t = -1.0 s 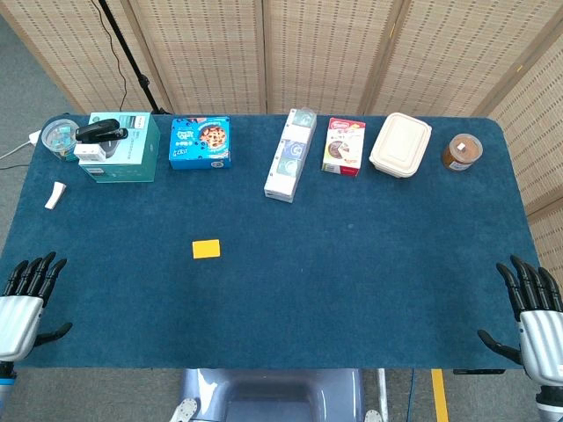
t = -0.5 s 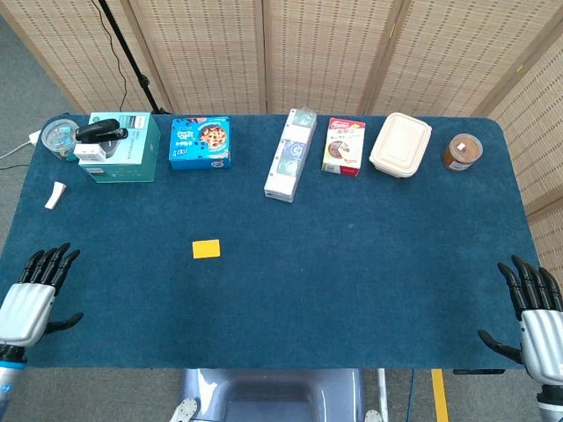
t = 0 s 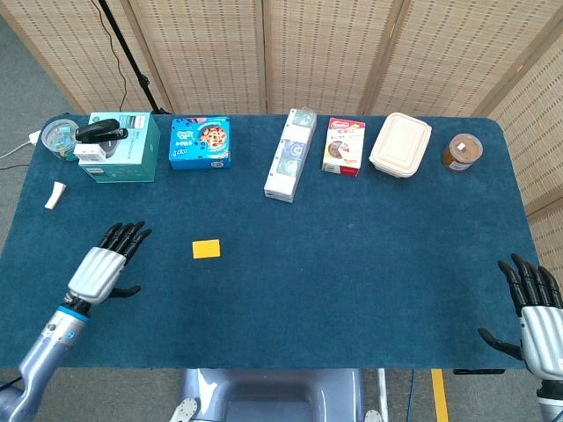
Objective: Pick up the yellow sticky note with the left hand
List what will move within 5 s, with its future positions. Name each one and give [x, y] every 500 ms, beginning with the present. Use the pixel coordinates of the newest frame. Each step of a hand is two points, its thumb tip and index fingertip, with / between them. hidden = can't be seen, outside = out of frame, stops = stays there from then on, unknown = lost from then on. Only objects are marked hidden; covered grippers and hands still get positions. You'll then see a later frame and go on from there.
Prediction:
left robot hand: [140, 288]/[150, 230] [166, 273]/[181, 227] [185, 268]/[201, 224] [196, 260]/[212, 221] [200, 254]/[214, 216] [200, 252]/[214, 218] [198, 252]/[206, 241] [197, 253]/[201, 246] stops

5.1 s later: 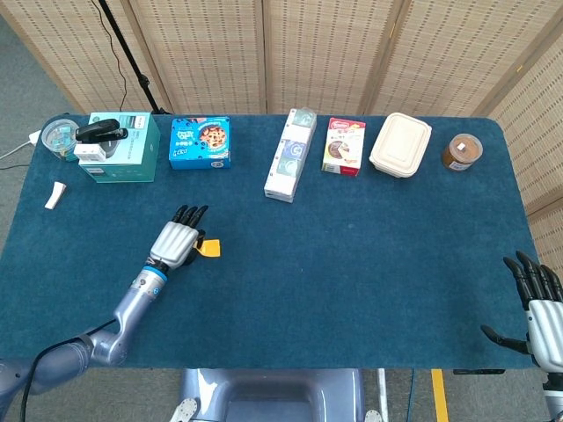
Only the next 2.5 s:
yellow sticky note: [208, 248] [213, 250] [227, 252] [231, 255] [218, 259] [164, 267]
left robot hand: [197, 249]/[199, 247] [212, 249]/[215, 246] [232, 250]/[234, 246] [236, 252]/[247, 230] [223, 256]/[245, 204] [169, 263]/[178, 204]

